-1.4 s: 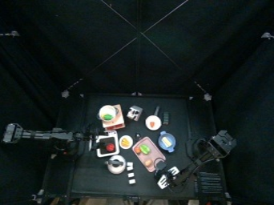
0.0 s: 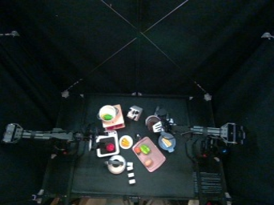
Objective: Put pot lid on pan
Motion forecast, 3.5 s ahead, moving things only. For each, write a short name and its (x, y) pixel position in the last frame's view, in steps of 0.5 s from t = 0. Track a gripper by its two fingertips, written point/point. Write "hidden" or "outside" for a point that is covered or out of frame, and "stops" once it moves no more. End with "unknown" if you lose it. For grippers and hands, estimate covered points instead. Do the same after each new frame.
robot's right gripper: (152, 125)/(157, 123) (151, 119)/(156, 118) stops

